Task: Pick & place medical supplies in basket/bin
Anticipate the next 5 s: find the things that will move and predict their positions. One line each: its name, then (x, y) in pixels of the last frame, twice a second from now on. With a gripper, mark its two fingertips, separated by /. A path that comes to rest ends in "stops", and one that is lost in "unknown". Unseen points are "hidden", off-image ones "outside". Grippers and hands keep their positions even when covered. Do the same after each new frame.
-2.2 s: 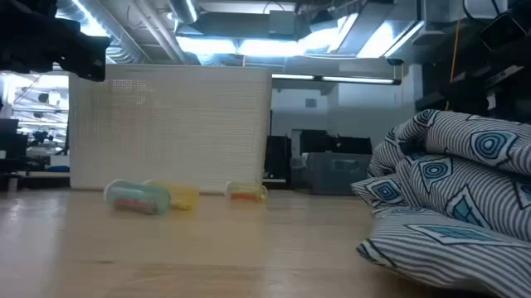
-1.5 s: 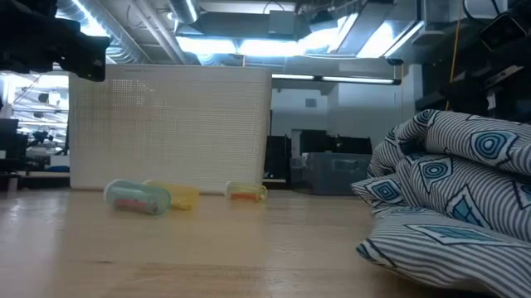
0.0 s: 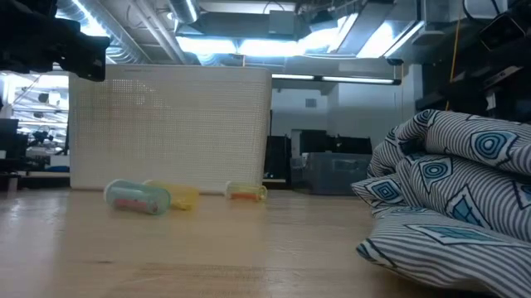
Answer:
robot's left gripper: (104, 52)/(77, 43) (103, 52)/(77, 43) (117, 39)/(99, 34) (121, 39)/(105, 26) (121, 44)/(105, 28) (124, 47)/(111, 31) (136, 67)/(121, 54) (161, 119)/(149, 117) (160, 163)/(139, 168) (156, 185)/(133, 193) (161, 188)/(139, 197)
robot's right gripper: (489, 57)/(440, 91) (441, 57)/(418, 85) (415, 60)/(415, 82) (419, 77)/(436, 93) (418, 78)/(435, 93) (415, 72)/(427, 93) (409, 60)/(412, 81) (410, 48)/(411, 71) stops

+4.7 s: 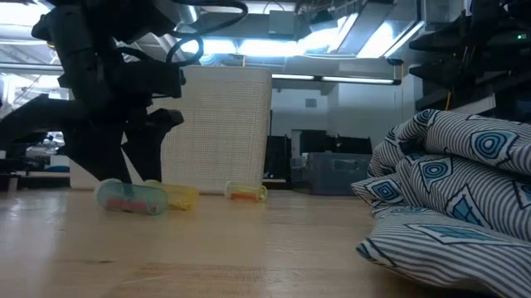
amber translucent pill bottle: (171, 195) (171, 195) (171, 195) (167, 189) (149, 166) hidden hidden hidden hidden hidden hidden
robot's left gripper: (154, 191)/(131, 200) (164, 186)/(143, 195) (160, 188)/(141, 195) (153, 189)/(138, 194) (134, 141)/(120, 143) (18, 93)/outside outside outside outside outside outside
robot's right gripper: (410, 46)/(410, 70) (410, 46)/(410, 70) (410, 46)/(410, 70) (410, 46)/(410, 70) (410, 46)/(410, 70) (411, 40)/(411, 65) (412, 36)/(411, 59) (412, 40)/(410, 60) (410, 55)/(409, 73) (410, 55)/(409, 73) (410, 61)/(409, 78)

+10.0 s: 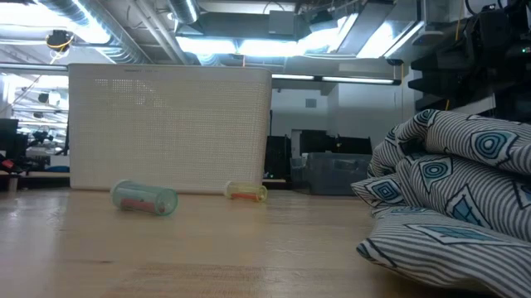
robot's left gripper: outside outside outside outside outside (148, 103)/(124, 110) (146, 160)/(110, 167) (152, 177)/(115, 186) (140, 202)/(100, 212) (139, 205)/(106, 214) (132, 207)/(112, 212)

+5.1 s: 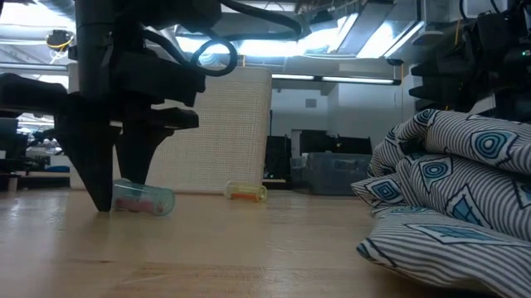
green translucent pill bottle: (141, 198) (139, 186) (132, 190) (125, 193) (118, 197) (124, 199) (132, 198) (128, 198) stops
robot's left gripper: (132, 205)/(113, 210) (125, 191)/(107, 195) (64, 156)/(40, 157) (97, 177)/(74, 178) (103, 203)/(78, 208) (122, 199)/(90, 208) (138, 158)/(111, 164) (150, 112)/(132, 115) (145, 107)/(126, 111) (128, 100)/(108, 106) (130, 99)/(111, 105)
robot's right gripper: (412, 73)/(410, 93) (412, 73)/(410, 93) (412, 73)/(410, 93) (412, 73)/(410, 93) (412, 74)/(410, 94) (412, 75)/(410, 94) (422, 48)/(408, 77) (394, 65)/(384, 95) (304, 99)/(310, 115) (269, 151)/(283, 157) (254, 167)/(271, 173)

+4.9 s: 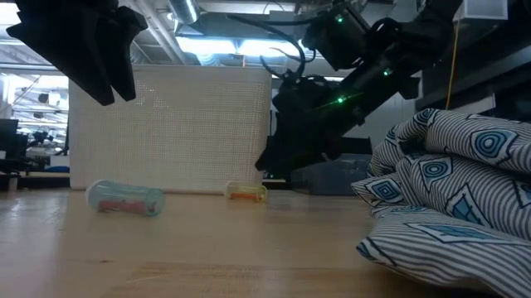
yellow pill bottle with orange pills: (246, 192) (246, 192) (246, 192) (246, 192) (240, 190) (202, 145) (162, 93) (146, 43) (143, 21) (141, 20) (149, 1)
robot's left gripper: (130, 100)/(111, 105) (130, 99)/(111, 105) (131, 99)/(113, 104) (132, 99)/(114, 104) (134, 98)/(116, 104) (136, 97)/(119, 103) (154, 57)/(133, 75) (140, 45)/(118, 66) (144, 21)/(122, 43) outside/(124, 20) outside/(124, 24)
robot's right gripper: (255, 168)/(272, 173) (256, 190)/(274, 193) (245, 194)/(263, 197) (251, 196)/(260, 198) (250, 197)/(257, 199) (207, 146)/(213, 153) (173, 88)/(178, 100) (162, 16)/(165, 34) (162, 16)/(165, 34) (161, 14)/(164, 32) outside/(154, 2)

